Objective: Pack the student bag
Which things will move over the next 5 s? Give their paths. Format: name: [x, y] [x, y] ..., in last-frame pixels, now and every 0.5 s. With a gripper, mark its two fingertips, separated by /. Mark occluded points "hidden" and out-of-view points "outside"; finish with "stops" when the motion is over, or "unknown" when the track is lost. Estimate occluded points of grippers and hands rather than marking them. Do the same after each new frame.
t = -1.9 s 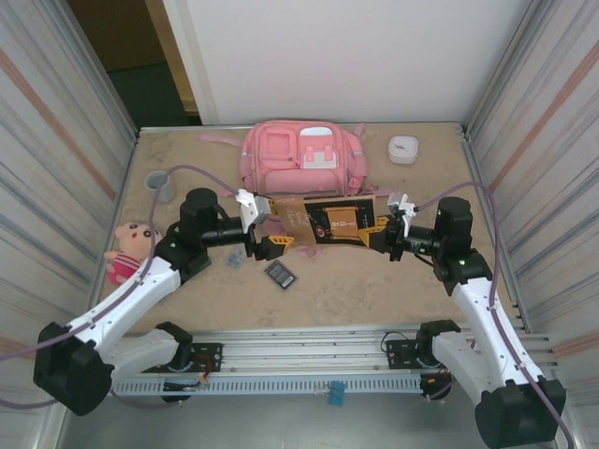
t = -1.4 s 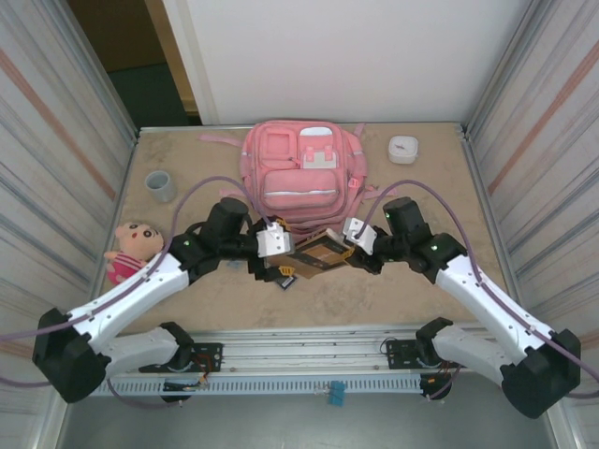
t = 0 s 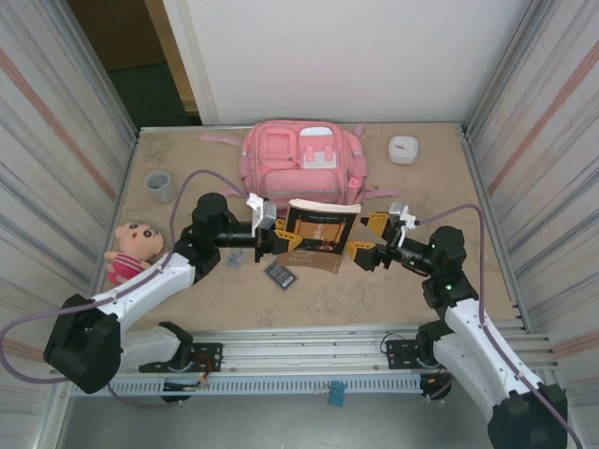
pink backpack: [303, 181] [303, 181] [303, 181] [303, 181] [303, 181] [303, 181] [303, 181] [304, 182] [309, 185] [314, 188] [315, 191]
black and tan book: [318, 235] [320, 245] [323, 254] [321, 252] [315, 233] [336, 218] [373, 192] [381, 200] [397, 200] [414, 199] [375, 205]
robot's left gripper: [301, 234]/[301, 239] [304, 230]/[304, 245] [296, 222]/[299, 260] [307, 257]/[307, 259] [285, 237]/[286, 242] [293, 228]/[293, 232] [287, 193]/[298, 218] [292, 183]/[299, 210] [302, 200]/[302, 202] [313, 174]/[313, 175] [315, 166]/[316, 167]
robot's right gripper: [349, 241]/[362, 219] [337, 243]/[337, 241] [343, 260]/[344, 256] [338, 263]/[338, 257] [355, 236]/[371, 216] [343, 236]/[346, 226] [386, 202]/[388, 202] [388, 209]/[391, 211] [398, 212]/[400, 214] [422, 209]/[424, 212] [374, 236]/[375, 239]

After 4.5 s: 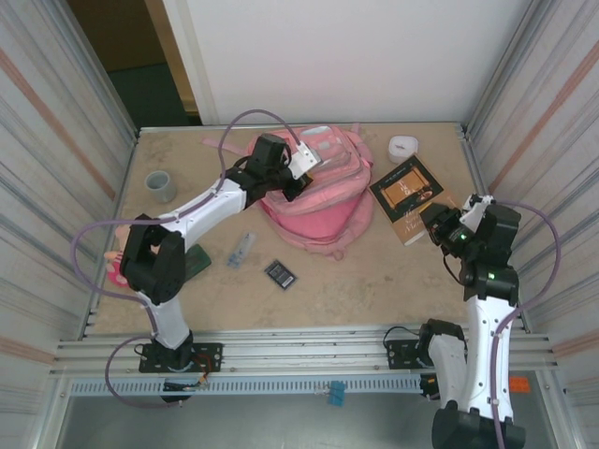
black and tan book: [414, 199] [375, 205] [336, 210] [328, 201] [320, 192] [315, 186] hidden hidden hidden hidden hidden
robot's left gripper: [313, 175]/[313, 176] [315, 166]/[316, 167] [315, 165]/[316, 166] [315, 163]/[315, 164] [314, 162]/[315, 163] [311, 163]/[312, 164] [323, 213]/[324, 214] [319, 208]/[328, 225] [260, 201]/[280, 212] [249, 216]/[265, 222] [258, 215]/[271, 220]
robot's right gripper: [422, 209]/[424, 212] [375, 235]/[376, 239] [351, 218]/[352, 221] [334, 186]/[335, 189] [323, 185]/[327, 199] [339, 203]/[350, 222] [386, 212]/[404, 226] [354, 234]/[376, 223] [325, 259]/[331, 232] [328, 240]/[328, 240] [348, 197]/[348, 196]

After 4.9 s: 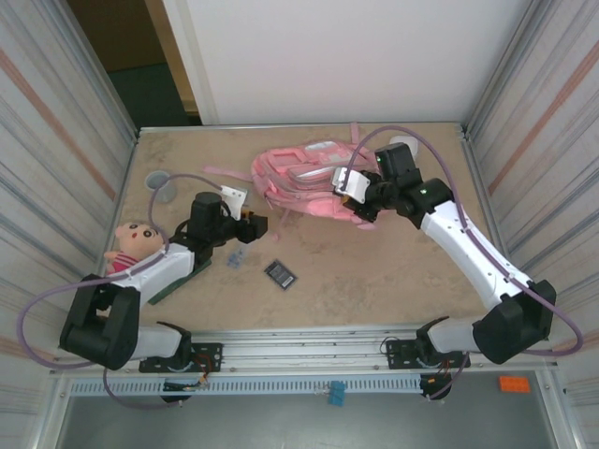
pink backpack: [319, 181] [320, 182] [321, 183] [321, 184] [319, 187] [317, 191] [316, 196] [319, 200] [326, 202] [332, 196] [332, 196]
robot's left gripper: [256, 213]/[270, 218] [271, 219]/[283, 222] [282, 209]/[285, 209] [288, 217]/[289, 218] [304, 233]/[305, 234] [309, 233]/[316, 252] [285, 209]/[295, 241] [299, 221]/[300, 222] [310, 225]/[310, 226] [315, 221]/[316, 222] [316, 221]/[317, 221]
robot's right gripper: [345, 197]/[345, 196] [349, 199]/[349, 198] [348, 199]/[349, 198] [349, 203]/[349, 202] [345, 209]/[346, 208] [343, 214]/[344, 214] [346, 228]/[346, 228] [352, 228]/[353, 220] [353, 223]/[374, 207] [327, 234]/[349, 234] [324, 228]/[343, 229]

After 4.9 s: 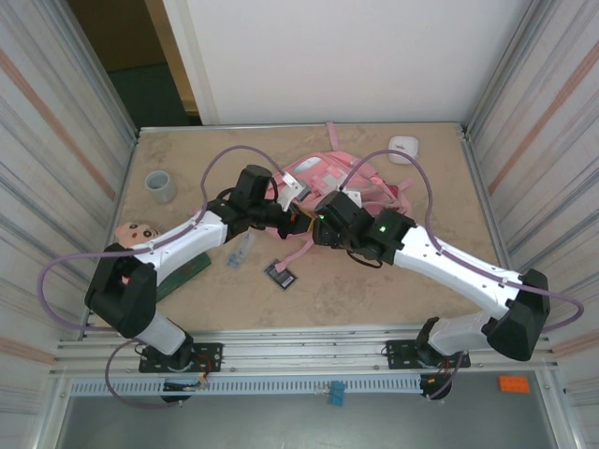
pink backpack: [332, 196] [331, 196] [328, 196] [316, 202] [308, 209] [306, 209] [300, 210] [299, 215] [299, 211] [293, 213] [290, 216]
robot's left gripper: [317, 221]/[317, 222] [317, 218]/[318, 219] [312, 217]/[312, 217] [292, 216]/[299, 234] [319, 238]/[319, 245] [310, 244]/[310, 245] [296, 229]/[298, 257] [300, 226]/[304, 255] [303, 227]/[303, 228] [286, 205]/[286, 206] [276, 206]/[276, 207]
robot's right gripper: [322, 229]/[343, 230] [343, 224]/[349, 224] [356, 221]/[357, 221] [349, 239]/[350, 239] [337, 250]/[337, 250] [355, 245]/[356, 245] [328, 259]/[328, 259] [320, 274]/[320, 274] [331, 260]/[331, 260] [337, 249]/[337, 248] [359, 230]/[359, 230]

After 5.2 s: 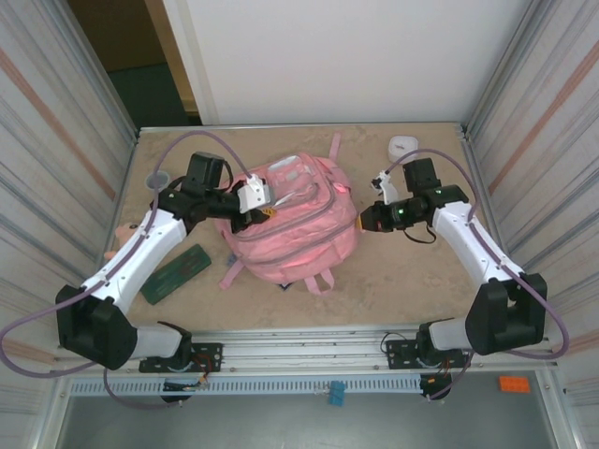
pink backpack: [288, 218] [293, 215] [297, 212] [302, 213] [307, 215] [303, 215] [307, 216] [311, 217] [306, 220] [300, 223] [295, 226]
robot's left gripper: [274, 209]/[275, 211] [277, 193]/[281, 208] [310, 216]/[309, 247] [313, 239]/[313, 239] [301, 242]/[301, 243] [302, 244]/[302, 244] [338, 229]/[342, 255] [318, 217]/[322, 247] [324, 232]/[324, 232] [296, 224]/[296, 226] [288, 228]/[288, 229]
robot's right gripper: [360, 223]/[360, 223] [330, 249]/[330, 248] [326, 249]/[326, 248] [330, 244]/[331, 244] [372, 222]/[372, 222] [374, 206]/[388, 209] [382, 211]/[400, 216] [375, 225]/[394, 227] [372, 221]/[392, 221] [348, 211]/[364, 204] [341, 224]/[349, 213]

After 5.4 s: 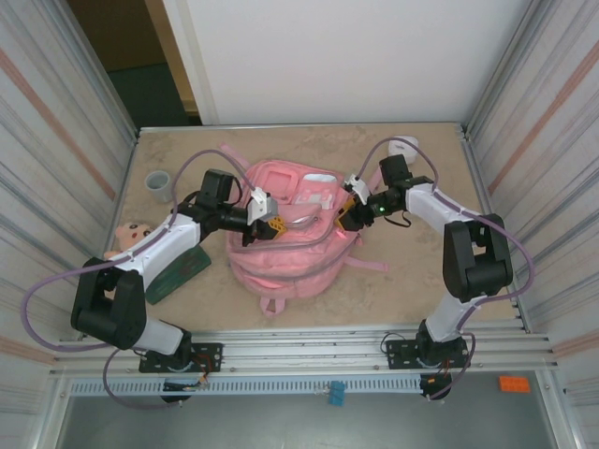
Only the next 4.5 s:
pink backpack: [292, 228] [292, 228] [292, 227] [293, 226] [298, 224] [300, 223] [300, 220] [300, 219] [297, 218] [294, 218]
robot's left gripper: [287, 227]/[287, 228] [287, 225]/[287, 226] [286, 223]/[286, 224] [287, 219]/[287, 220] [300, 217]/[301, 219] [302, 215]/[303, 216] [308, 212]/[308, 213] [312, 213]/[313, 214] [311, 214]/[312, 215] [319, 213]/[320, 214]
robot's right gripper: [336, 222]/[341, 213] [346, 226]/[353, 215] [340, 225]/[340, 224] [343, 219]/[343, 219] [333, 236]/[334, 235] [336, 233]/[337, 232] [332, 230]/[333, 230] [334, 230]/[334, 230] [335, 224]/[335, 224] [341, 220]/[342, 220]

